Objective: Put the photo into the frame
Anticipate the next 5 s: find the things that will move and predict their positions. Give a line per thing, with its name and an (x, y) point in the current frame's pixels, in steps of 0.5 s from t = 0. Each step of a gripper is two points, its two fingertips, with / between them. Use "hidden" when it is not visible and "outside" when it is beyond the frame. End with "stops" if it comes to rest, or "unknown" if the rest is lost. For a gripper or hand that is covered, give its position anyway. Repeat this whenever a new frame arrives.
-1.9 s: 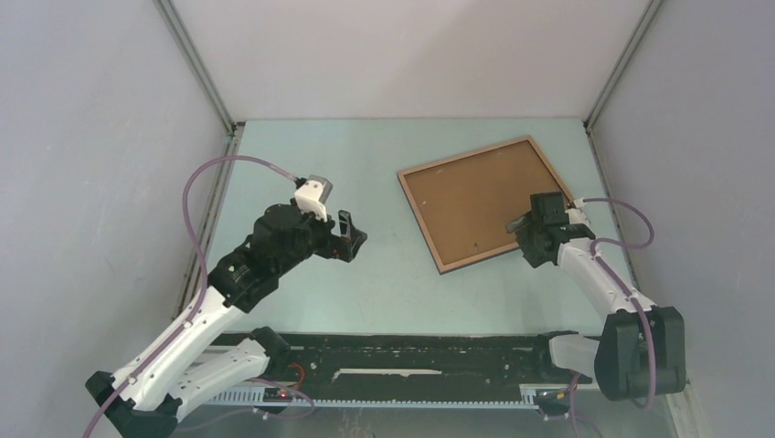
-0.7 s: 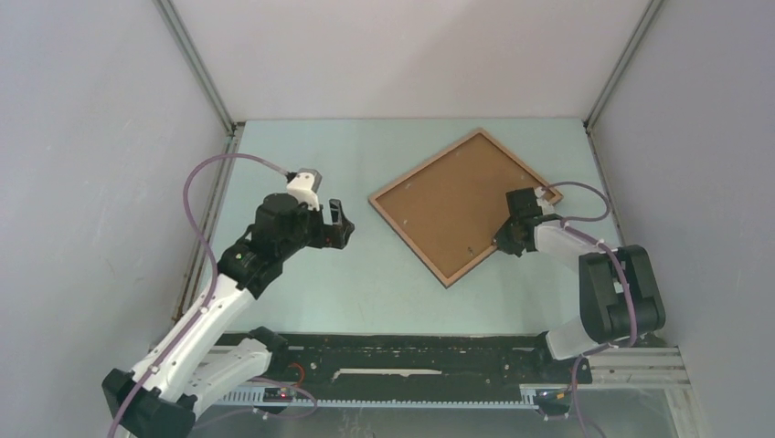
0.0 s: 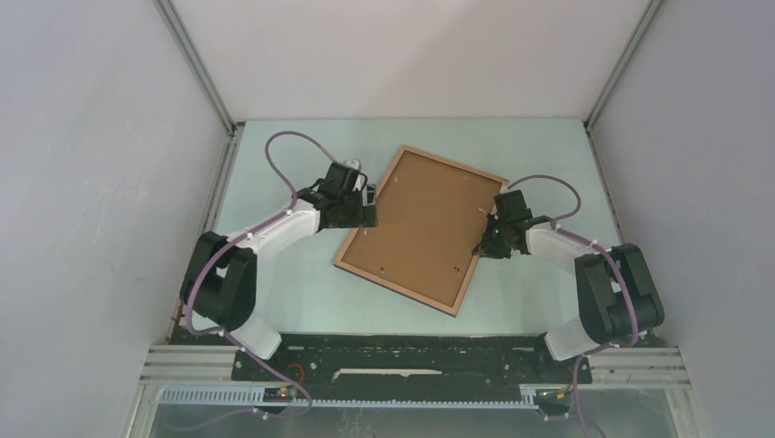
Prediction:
robot's left gripper: (347, 223)/(375, 222) (349, 229)/(374, 230) (352, 229)/(368, 230) (354, 230)/(364, 231) (355, 233)/(356, 233) (348, 256)/(358, 256) (355, 203)/(383, 200) (360, 193)/(386, 190) (363, 196)/(378, 194) (365, 196)/(374, 195) (359, 198)/(368, 196)
robot's right gripper: (477, 254)/(477, 254) (477, 254)/(477, 254) (477, 254)/(477, 254) (477, 254)/(477, 254) (477, 254)/(477, 254) (478, 250)/(482, 252) (476, 206)/(492, 215) (476, 216)/(488, 221) stops

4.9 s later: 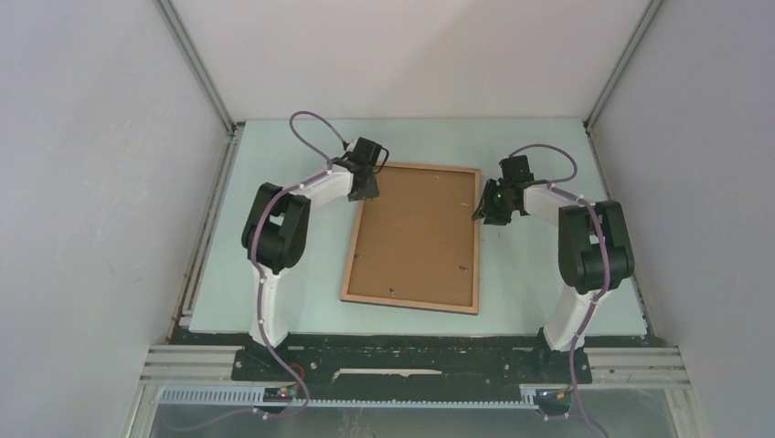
robot's left gripper: (360, 197)/(370, 195) (359, 202)/(360, 202) (353, 196)/(368, 194) (359, 200)/(369, 198) (358, 200)/(371, 199) (357, 200)/(371, 199) (359, 201)/(362, 201) (360, 201)/(360, 201) (346, 205)/(360, 203) (347, 243)/(358, 241) (357, 224)/(360, 223)

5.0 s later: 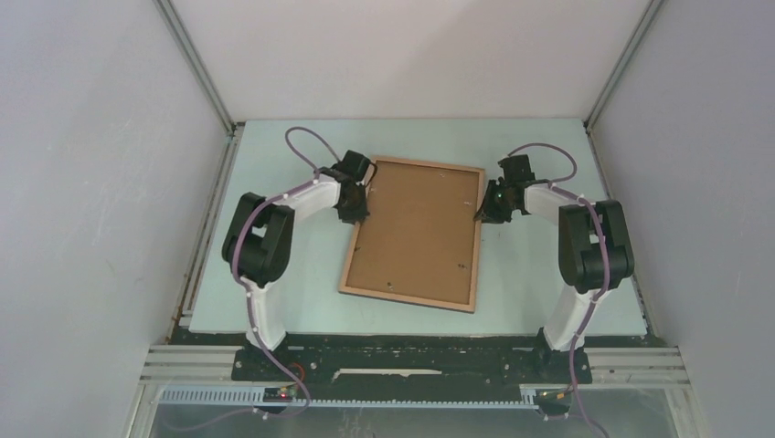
wooden picture frame: (417, 231) (408, 227) (408, 230) (408, 230) (410, 218) (410, 212) (409, 209) (409, 209) (408, 209) stops
robot's left gripper: (358, 223)/(360, 222) (349, 177)/(366, 177) (319, 240)/(341, 234) (339, 284)/(359, 274) (340, 256)/(362, 246) (335, 222)/(360, 215) (329, 230)/(353, 222) (329, 232)/(346, 226) (331, 227)/(335, 225) (331, 222)/(331, 222) (314, 215)/(336, 207)
robot's right gripper: (475, 219)/(479, 220) (467, 236)/(474, 239) (466, 207)/(488, 212) (465, 178)/(486, 179) (481, 189)/(490, 189) (491, 195)/(495, 196) stops

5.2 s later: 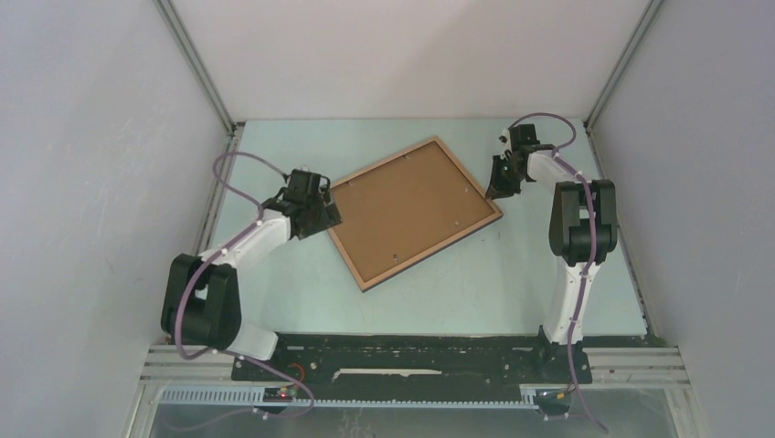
robot's left gripper: (316, 230)/(338, 221) (337, 255)/(354, 247) (332, 217)/(350, 212) (309, 188)/(339, 179) (322, 257)/(343, 241) (332, 249)/(346, 234) (324, 218)/(341, 209) (317, 219)/(339, 210) (330, 247)/(355, 233) (344, 238)/(368, 222) (336, 217)/(361, 203)
robot's right gripper: (486, 197)/(490, 198) (482, 200)/(491, 201) (486, 220)/(489, 220) (468, 236)/(489, 233) (469, 213)/(491, 213) (477, 212)/(477, 212) (456, 246)/(459, 245) (459, 199)/(478, 195) (464, 166)/(486, 164) (461, 181)/(477, 182) (460, 232)/(478, 229)

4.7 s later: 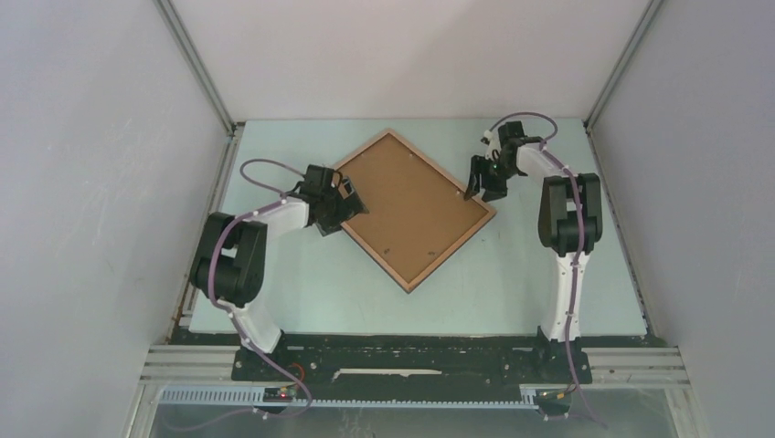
robot's left gripper: (342, 227)/(367, 211) (331, 216)/(357, 203) (319, 204)/(344, 186) (324, 207)/(343, 186) (327, 207)/(341, 189) (327, 210)/(339, 195) (328, 208)/(336, 200) (327, 204)/(331, 202) (322, 200)/(347, 188) (337, 224)/(354, 214) (338, 201)/(361, 190)
robot's right gripper: (464, 198)/(480, 201) (463, 229)/(482, 228) (453, 199)/(474, 198) (445, 193)/(458, 193) (446, 193)/(456, 193) (446, 193)/(455, 193) (446, 193)/(454, 193) (446, 193)/(453, 193) (447, 193)/(453, 193) (448, 193)/(453, 193) (457, 192)/(461, 193)

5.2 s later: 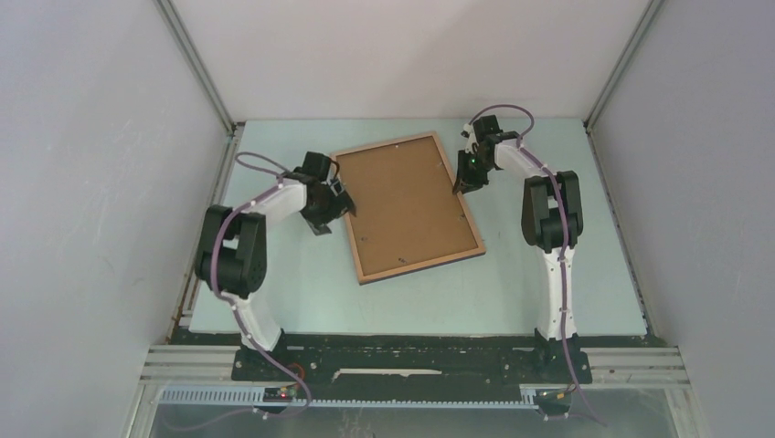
wooden picture frame: (402, 205) (402, 205) (402, 205) (402, 205) (402, 205) (402, 203) (415, 207) (425, 215) (429, 228) (434, 230) (439, 223)
robot's left gripper: (332, 231)/(355, 215) (351, 256)/(366, 237) (351, 258)/(364, 238) (352, 252)/(359, 244) (353, 246)/(354, 246) (335, 235)/(363, 227) (387, 281)/(407, 272) (373, 264)/(390, 247) (330, 239)/(352, 224) (338, 226)/(358, 210) (335, 212)/(357, 195)
robot's right gripper: (457, 192)/(462, 193) (456, 193)/(461, 193) (456, 193)/(460, 193) (456, 193)/(460, 193) (456, 193)/(460, 193) (457, 193)/(460, 193) (467, 199)/(471, 200) (480, 228)/(483, 229) (450, 281)/(478, 282) (462, 176)/(493, 181) (476, 180)/(505, 183)

